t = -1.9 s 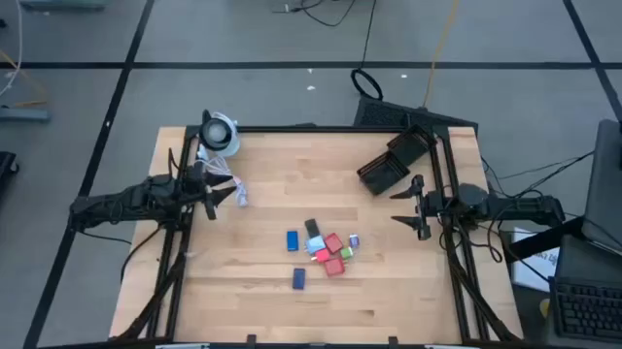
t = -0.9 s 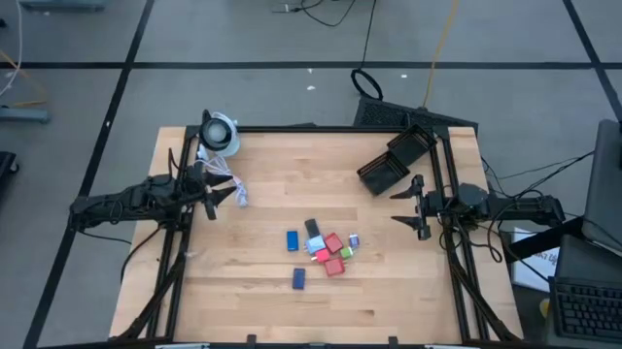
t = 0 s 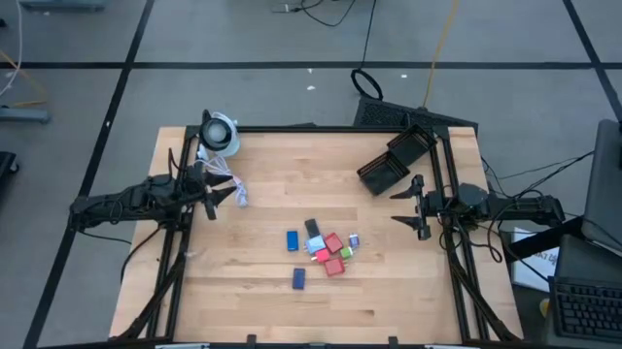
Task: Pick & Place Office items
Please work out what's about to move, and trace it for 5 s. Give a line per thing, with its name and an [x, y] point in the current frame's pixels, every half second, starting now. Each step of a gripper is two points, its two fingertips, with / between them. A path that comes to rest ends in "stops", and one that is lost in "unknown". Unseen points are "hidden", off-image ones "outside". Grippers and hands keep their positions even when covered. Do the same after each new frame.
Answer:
bright blue box: [293, 240] [293, 240] [293, 240] [293, 240] [293, 240] [293, 240] [293, 240] [293, 240] [293, 240] [294, 238] [305, 228]
robot's left gripper: [234, 177]/[237, 187] [234, 177]/[237, 187] [234, 177]/[237, 187] [233, 176]/[237, 186] [231, 168]/[234, 178] [249, 184]/[250, 193] [285, 219]/[282, 239] [293, 228]/[293, 250] [295, 231]/[296, 251] [296, 230]/[298, 247] [311, 217]/[311, 236]

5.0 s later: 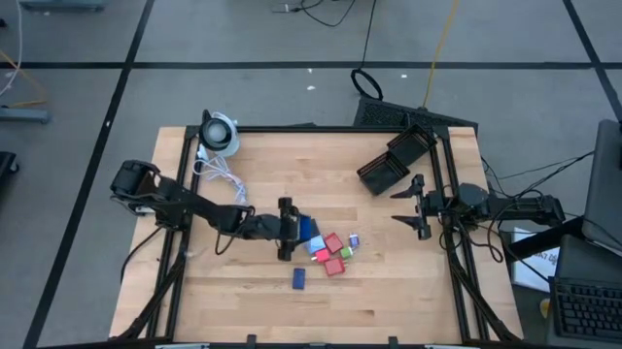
bright blue box: [305, 228] [318, 203] [319, 186] [324, 185] [337, 183] [344, 189] [350, 193] [351, 191] [357, 184] [371, 169] [385, 154]
robot's left gripper: [311, 217]/[311, 236] [323, 189]/[324, 207] [324, 172]/[325, 191] [326, 171]/[327, 189] [347, 174]/[346, 190] [356, 181]/[355, 196] [356, 182]/[356, 198] [352, 178]/[353, 197] [332, 187]/[327, 209] [287, 185]/[283, 208] [258, 184]/[258, 202]
robot's right gripper: [390, 218]/[388, 201] [392, 217]/[389, 200] [396, 203]/[394, 188] [378, 193]/[381, 182] [360, 190]/[363, 180] [350, 194]/[351, 184] [349, 194]/[350, 188] [350, 191]/[350, 190] [353, 188]/[353, 186] [363, 180]/[363, 178] [384, 155]/[386, 154]

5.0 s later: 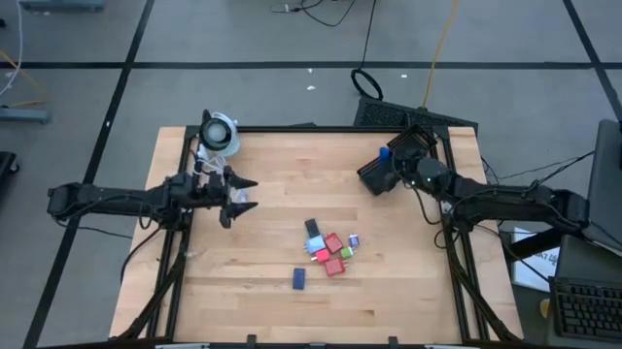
bright blue box: [385, 154] [409, 139] [410, 141] [410, 141] hidden hidden hidden [403, 152] stops
robot's left gripper: [258, 184]/[258, 202] [258, 183]/[258, 201] [258, 183]/[257, 202] [258, 186]/[257, 205] [258, 186]/[257, 205] [258, 186]/[257, 205] [259, 187]/[258, 206] [257, 181]/[259, 199] [257, 190]/[258, 208] [246, 197]/[248, 216] [243, 199]/[244, 219]
robot's right gripper: [384, 155]/[386, 154] [407, 141]/[410, 140] [408, 142]/[411, 142] [407, 142]/[411, 142] [404, 142]/[414, 139] [379, 141]/[386, 134] [361, 214]/[357, 199] [359, 244]/[357, 227] [352, 249]/[350, 233] stops

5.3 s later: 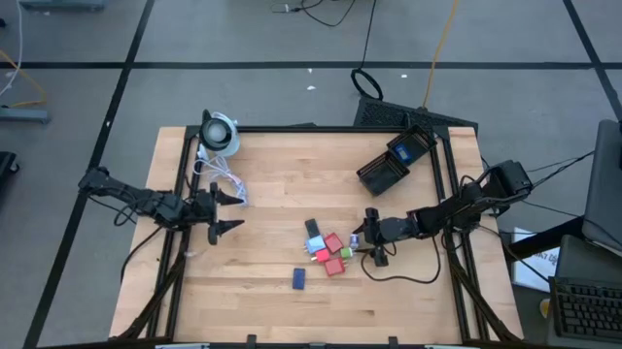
small purple charger: [354, 240] [352, 241] [350, 241] [349, 238] [347, 235] [346, 234] [344, 234] [356, 206] [374, 173] hidden hidden
robot's right gripper: [353, 250]/[350, 234] [353, 250]/[352, 234] [351, 248]/[351, 233] [347, 237]/[350, 222] [343, 240]/[346, 225] [339, 241]/[343, 226] [340, 241]/[341, 232] [349, 209]/[352, 200] [372, 168]/[379, 162] [378, 165]/[385, 161] [379, 166]/[387, 161]

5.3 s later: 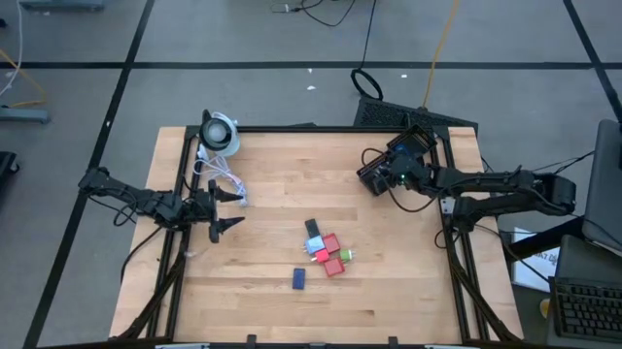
robot's left gripper: [244, 198]/[245, 218] [244, 198]/[245, 218] [244, 198]/[245, 218] [244, 197]/[245, 217] [242, 193]/[240, 207] [248, 202]/[246, 214] [277, 242]/[278, 263] [299, 268]/[300, 291] [288, 269]/[303, 283] [286, 271]/[303, 282] [282, 272]/[290, 279]
robot's right gripper: [378, 167]/[388, 161] [368, 165]/[377, 158] [352, 201]/[350, 191] [365, 244]/[356, 233] [365, 247]/[357, 235] [365, 247]/[357, 235] [359, 238]/[352, 225] [353, 228]/[349, 215] [352, 222]/[348, 209] stops

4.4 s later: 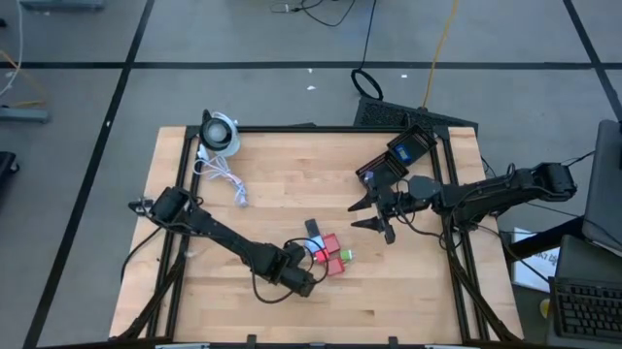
dark blue box: hidden hidden hidden hidden [319, 208] [325, 207] [326, 207] [326, 208] [327, 208] [342, 205] [353, 197]
robot's left gripper: [288, 271]/[305, 282] [282, 272]/[292, 279] [281, 268]/[289, 279] [287, 245]/[290, 255] [313, 207]/[313, 215] [325, 200]/[324, 208] [327, 201]/[327, 209] [327, 203]/[329, 215] [311, 217]/[310, 247] [274, 203]/[273, 231] [255, 196]/[253, 221]
robot's right gripper: [352, 222]/[348, 209] [352, 222]/[348, 209] [352, 222]/[348, 210] [350, 221]/[347, 210] [334, 215]/[334, 204] [325, 214]/[325, 204] [325, 213]/[325, 205] [325, 210]/[325, 208] [327, 210]/[327, 207] [344, 206]/[344, 203] [360, 194]/[361, 192]

